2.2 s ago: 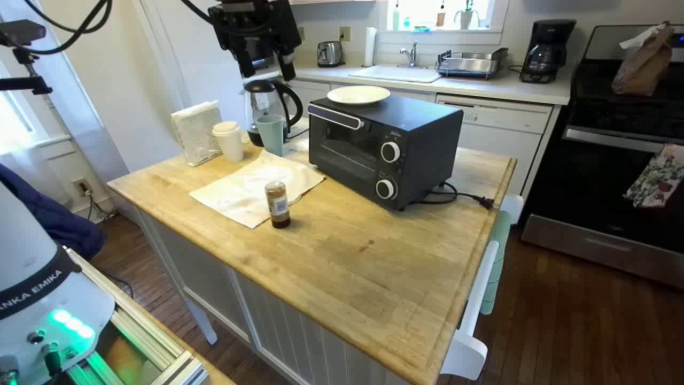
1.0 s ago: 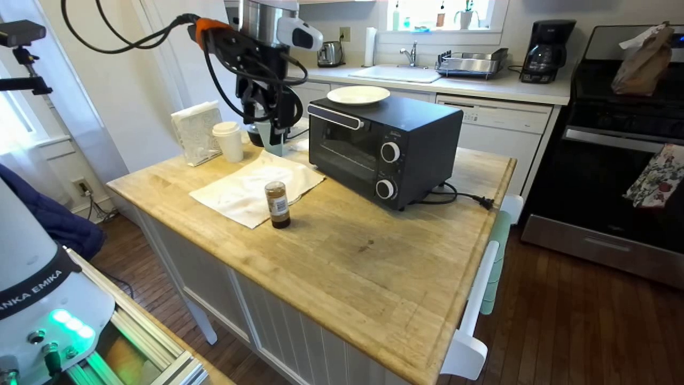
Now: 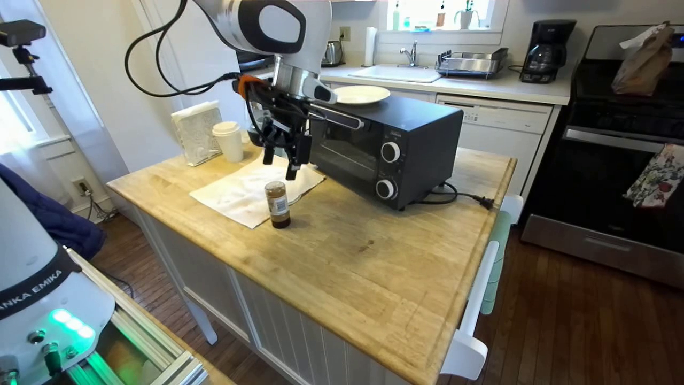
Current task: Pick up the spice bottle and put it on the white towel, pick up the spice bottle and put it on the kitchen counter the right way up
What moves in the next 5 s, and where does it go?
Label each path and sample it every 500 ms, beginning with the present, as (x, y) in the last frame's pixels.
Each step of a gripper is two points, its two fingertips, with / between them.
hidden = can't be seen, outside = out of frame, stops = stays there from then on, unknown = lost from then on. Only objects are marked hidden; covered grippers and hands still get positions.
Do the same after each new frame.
spice bottle with black cap: (278, 205) (278, 205) (278, 205) (279, 206) (278, 201) (283, 190) (290, 180) stops
gripper: (290, 179)/(269, 165) (299, 192)/(275, 182) (292, 202)/(268, 191) (287, 208)/(270, 199) (281, 205)/(270, 198) (278, 191)/(274, 184) (293, 178)/(293, 171) (281, 175)/(284, 169) (277, 171)/(284, 159) (280, 170)/(287, 157) (288, 170)/(291, 156)

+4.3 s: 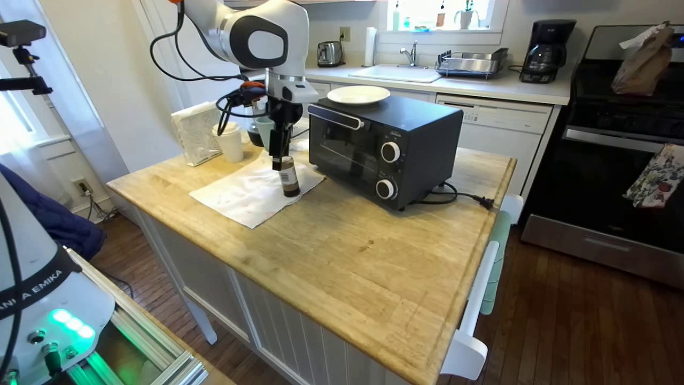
spice bottle with black cap: (289, 176) (289, 176) (289, 176) (283, 175) (289, 173) (291, 173) (286, 175) (275, 181) stops
gripper: (278, 169)/(285, 157) (286, 169)/(291, 155) (290, 178)/(290, 167) (283, 179)/(283, 172) (288, 176)/(291, 169) (289, 176)/(294, 169) (280, 178)/(287, 168) (276, 177)/(285, 164) (276, 177)/(282, 162) (277, 180)/(283, 165) (282, 187)/(287, 175)

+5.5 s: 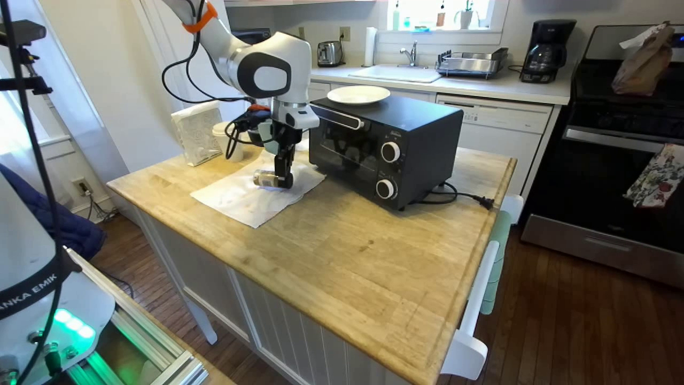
spice bottle with black cap: (273, 179) (286, 173) (300, 168) (308, 174) (316, 183) (324, 192) (338, 197) (347, 199) (353, 202) stops
gripper: (282, 186)/(286, 179) (287, 176)/(294, 168) (306, 168)/(313, 160) (302, 178)/(312, 172) (312, 183)/(322, 176) (327, 191)/(337, 184) (340, 194)/(350, 188) (347, 195)/(357, 189) (354, 195)/(364, 189) stops

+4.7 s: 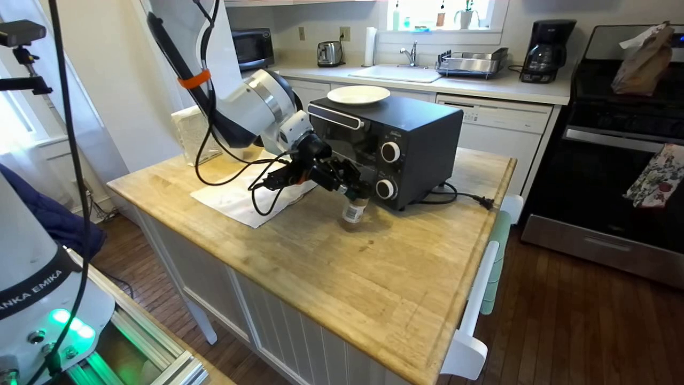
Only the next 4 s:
gripper: (356, 196)/(366, 191) (355, 196)/(367, 191) (348, 196)/(365, 189) (350, 196)/(364, 190) (343, 190)/(356, 185) (343, 189)/(350, 180) (337, 189)/(340, 175) (343, 179)/(343, 163) (349, 176)/(345, 157)

